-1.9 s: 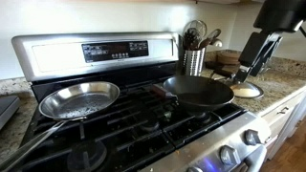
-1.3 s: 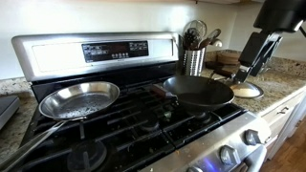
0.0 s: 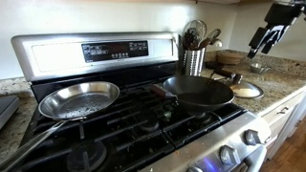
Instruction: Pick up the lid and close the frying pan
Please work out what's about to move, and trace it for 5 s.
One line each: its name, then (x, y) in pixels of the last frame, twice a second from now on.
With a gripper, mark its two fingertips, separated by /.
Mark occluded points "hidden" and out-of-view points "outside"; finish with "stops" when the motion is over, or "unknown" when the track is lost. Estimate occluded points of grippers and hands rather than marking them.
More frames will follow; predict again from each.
gripper: (263, 53)/(250, 57) (262, 53)/(250, 58) (270, 47)/(257, 51) (270, 52)/(260, 56) (260, 60)/(253, 64) (248, 68)/(242, 73) (238, 70)/(233, 74) (236, 75)/(231, 78) (239, 75)/(234, 79) (239, 77)/(235, 80) (238, 78)/(236, 80)

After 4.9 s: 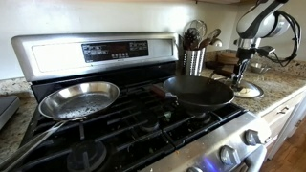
shiny metal lid with knob: (239, 88) (237, 82) (239, 66) (239, 50) (224, 49) (207, 59) (198, 70) (197, 80) (196, 86) (196, 89) (196, 89)
gripper: (238, 78)/(236, 80) (237, 74)/(235, 76) (243, 56)/(240, 58) (245, 38)/(242, 40) (228, 37)/(225, 39) (211, 47)/(208, 49) (200, 57)/(198, 60) (198, 66)/(196, 69) (196, 75)/(195, 78) stops

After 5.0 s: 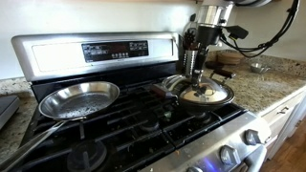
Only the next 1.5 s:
gripper: (196, 75)/(195, 78) (199, 76)/(198, 80) (205, 70)/(204, 77) (214, 52)/(211, 59)

